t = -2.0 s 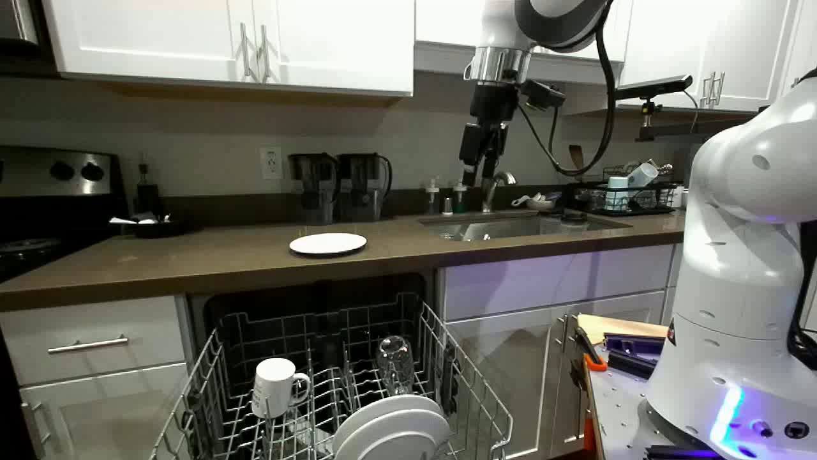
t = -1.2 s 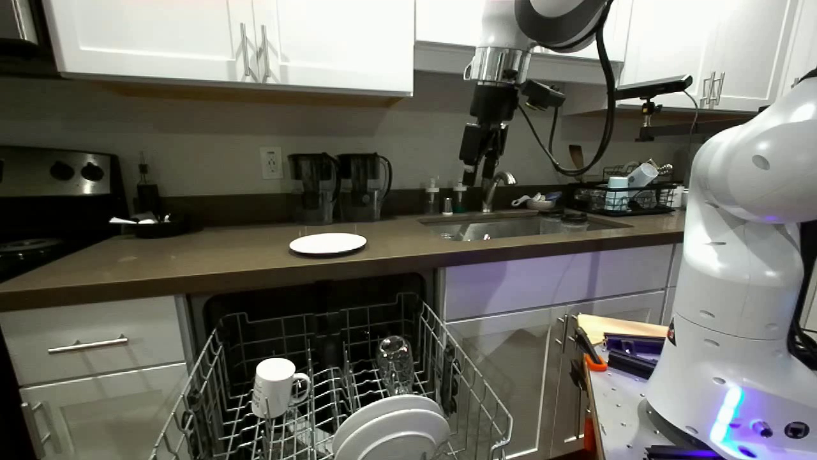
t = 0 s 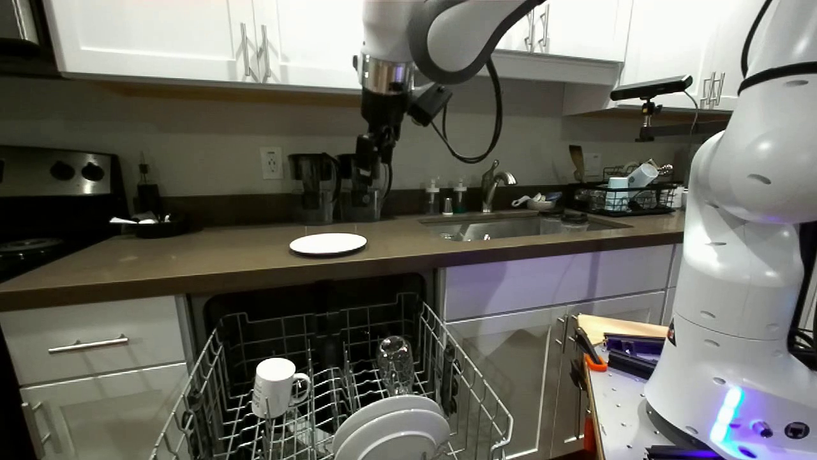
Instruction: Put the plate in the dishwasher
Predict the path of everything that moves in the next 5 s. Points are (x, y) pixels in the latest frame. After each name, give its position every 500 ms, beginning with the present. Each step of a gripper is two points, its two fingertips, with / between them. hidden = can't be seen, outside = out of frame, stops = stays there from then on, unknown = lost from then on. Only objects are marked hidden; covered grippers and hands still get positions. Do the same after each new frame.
gripper: (385, 164)/(367, 184) (353, 185)/(339, 211) (353, 229)/(341, 261) (358, 242)/(346, 277) (342, 224)/(326, 256) (324, 215)/(306, 245) (318, 223)/(302, 253) (322, 228)/(313, 248) (326, 223)/(313, 254) (327, 232)/(317, 256) (327, 234)/(320, 257)

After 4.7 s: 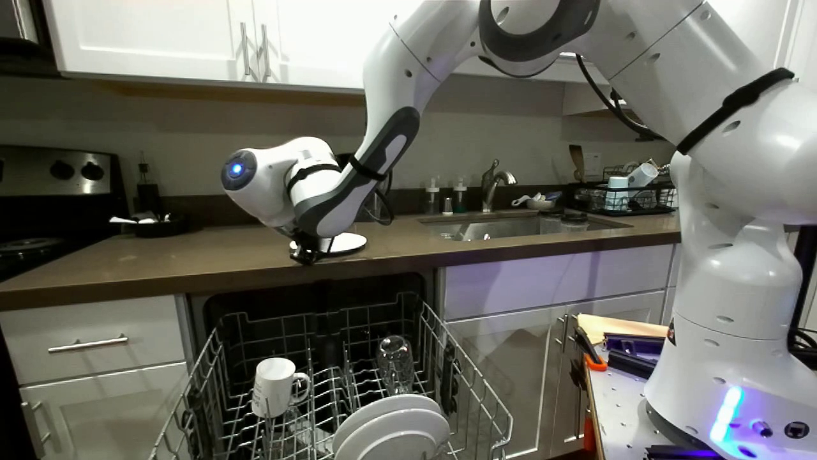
gripper: (328, 232)/(318, 256) (327, 239)/(321, 258) (325, 250)/(324, 255) (323, 250)/(322, 255) (322, 253)/(321, 258) (325, 257)/(324, 262) (326, 259)/(325, 265) (325, 260)/(322, 275) (319, 251)/(315, 276) (316, 253)/(313, 268) (325, 253)/(324, 256)

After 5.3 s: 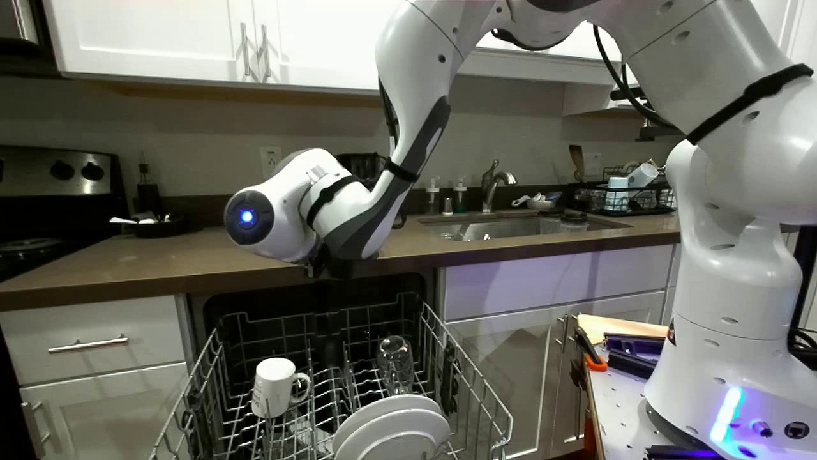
white plate: hidden hidden hidden hidden hidden (347, 257) (358, 265) (364, 269) (373, 280) (378, 283) (383, 285)
gripper: (328, 250)/(328, 253) (330, 251)/(330, 254) (329, 249)/(328, 252) (334, 248)/(333, 251) (341, 247)/(341, 250) (348, 261)/(348, 264) (353, 259)/(353, 262) (364, 257)/(364, 260) (372, 259)/(373, 261) (379, 257)/(379, 259) (381, 260)/(381, 262)

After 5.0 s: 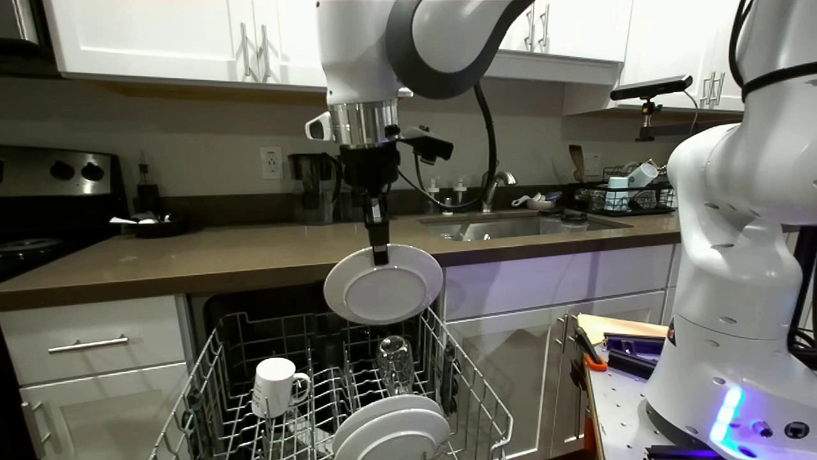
white plate: (383, 285) (393, 314) (396, 339) (396, 353) (395, 363) (391, 375) (389, 389) (386, 394) (392, 401) (398, 407) (393, 410)
gripper: (381, 260)/(381, 262) (390, 292)/(391, 295) (390, 320)/(391, 322) (389, 330)/(390, 332) (388, 338)/(388, 339) (383, 353)/(383, 355) (381, 368)/(381, 370) (377, 373)/(377, 375) (385, 385)/(385, 387) (387, 388)/(388, 390) (383, 391)/(383, 393)

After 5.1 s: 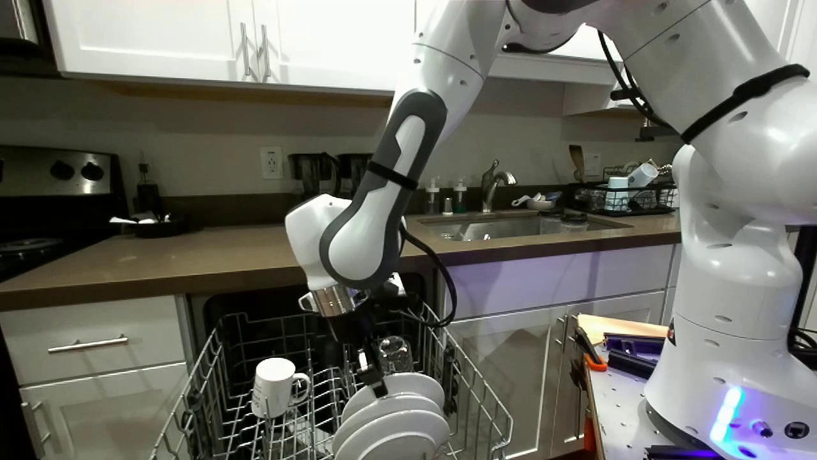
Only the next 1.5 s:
clear drinking glass: (396, 365) (396, 365) (390, 369) (379, 374)
gripper: (382, 392)/(382, 394) (382, 392)/(382, 394) (357, 387)/(358, 390) (348, 357)/(348, 372)

